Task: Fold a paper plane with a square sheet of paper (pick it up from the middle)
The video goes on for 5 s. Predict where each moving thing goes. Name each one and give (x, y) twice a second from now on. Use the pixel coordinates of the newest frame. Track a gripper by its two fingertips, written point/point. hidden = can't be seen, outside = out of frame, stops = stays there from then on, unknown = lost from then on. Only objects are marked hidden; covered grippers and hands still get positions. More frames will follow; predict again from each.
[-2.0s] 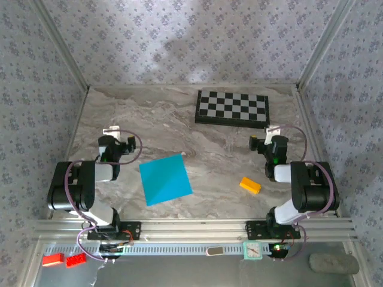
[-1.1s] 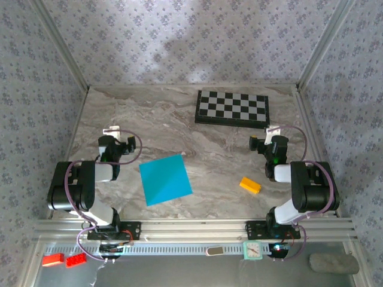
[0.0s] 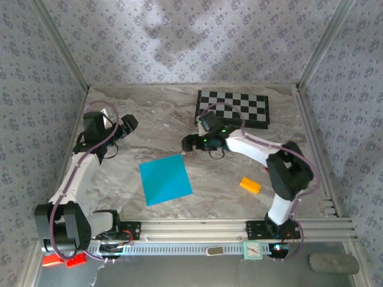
turquoise square paper sheet: (166, 179) (166, 179) (169, 169) (172, 158) (174, 152) (174, 152) (174, 152) (174, 152) (173, 153) (187, 141) (182, 148)
robot's left gripper: (120, 132)/(134, 121) (119, 137)/(134, 125) (122, 141)/(136, 129) (142, 152)/(161, 144) (163, 147)/(182, 150) (165, 149)/(181, 153) (165, 151)/(180, 154) (166, 151)/(180, 154) (168, 152)/(176, 153) (182, 141)/(186, 140) (175, 151)/(179, 149)
robot's right gripper: (185, 146)/(201, 146) (164, 165)/(177, 160) (170, 153)/(185, 152) (178, 136)/(193, 140) (204, 127)/(222, 135) (210, 132)/(228, 140) (210, 133)/(229, 140) (210, 133)/(229, 140) (211, 133)/(229, 140) (205, 130)/(218, 137) (192, 141)/(199, 144)

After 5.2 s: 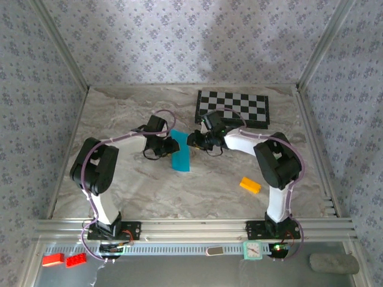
robot's left gripper: (174, 152)/(178, 150) (172, 154)/(176, 152) (170, 156)/(176, 153) (169, 156)/(175, 154) (169, 157)/(173, 155) (169, 157)/(174, 155) (169, 157)/(174, 155) (169, 158)/(174, 156) (167, 156)/(172, 153) (172, 146)/(174, 144) (179, 150)/(179, 150)
robot's right gripper: (188, 143)/(192, 145) (186, 151)/(188, 152) (186, 152)/(188, 152) (188, 145)/(193, 147) (201, 142)/(207, 145) (197, 144)/(203, 146) (180, 146)/(185, 147) (181, 152)/(184, 153) (183, 152)/(185, 153) stops

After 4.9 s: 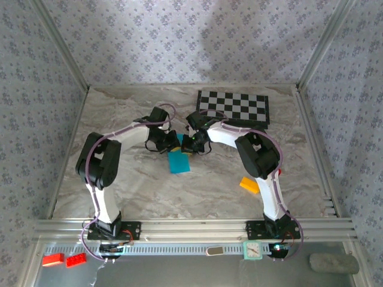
robot's left gripper: (179, 148)/(179, 148) (177, 155)/(178, 155) (170, 157)/(170, 157) (167, 148)/(167, 148) (175, 151)/(175, 151) (161, 148)/(162, 148) (171, 145)/(171, 145) (166, 142)/(167, 142) (158, 130)/(159, 130) (170, 136)/(170, 135) (173, 145)/(174, 145)

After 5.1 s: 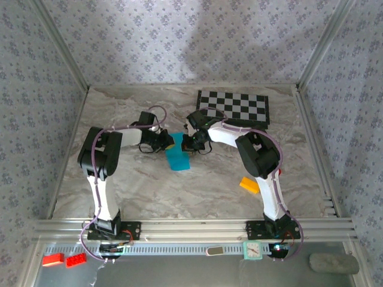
robot's left gripper: (173, 145)/(174, 144) (165, 136)/(166, 135) (171, 137)/(172, 136) (175, 156)/(175, 156) (167, 162)/(167, 162) (171, 154)/(171, 153) (171, 157)/(171, 157) (168, 157)/(169, 156) (174, 164)/(175, 164) (171, 167)/(172, 167) (171, 165)/(172, 164)

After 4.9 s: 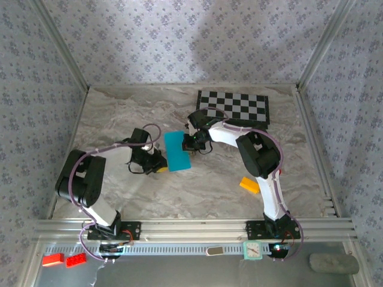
turquoise square paper sheet: (177, 151) (177, 151) (177, 151) (180, 151) (182, 152) (192, 154) (191, 153) stops
robot's left gripper: (167, 168)/(168, 168) (173, 169)/(174, 168) (162, 173)/(163, 173) (172, 153)/(173, 152) (172, 157)/(173, 156) (174, 151)/(176, 149) (186, 143)/(189, 141) (182, 150)/(183, 149) stops
robot's right gripper: (187, 153)/(187, 153) (187, 153)/(187, 153) (187, 153)/(187, 153) (189, 152)/(189, 152) (190, 152)/(191, 152) (197, 153)/(203, 155) (196, 152)/(201, 154) (195, 149)/(200, 150) (199, 158)/(206, 161) (198, 161)/(204, 164) (196, 160)/(201, 163)

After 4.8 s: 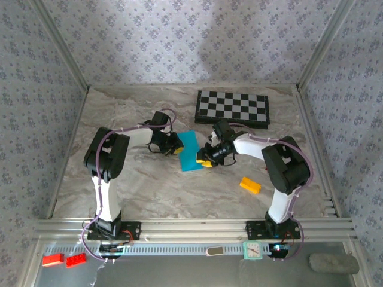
robot's left gripper: (181, 150)/(182, 149) (181, 150)/(182, 149) (181, 150)/(182, 149) (181, 150)/(182, 149) (177, 143)/(180, 141) (178, 146)/(180, 144) stops
robot's right gripper: (197, 161)/(202, 164) (195, 154)/(200, 158) (197, 158)/(201, 160) (201, 162)/(201, 162) (202, 163)/(202, 163) (197, 156)/(197, 156) (189, 153)/(189, 153) stops

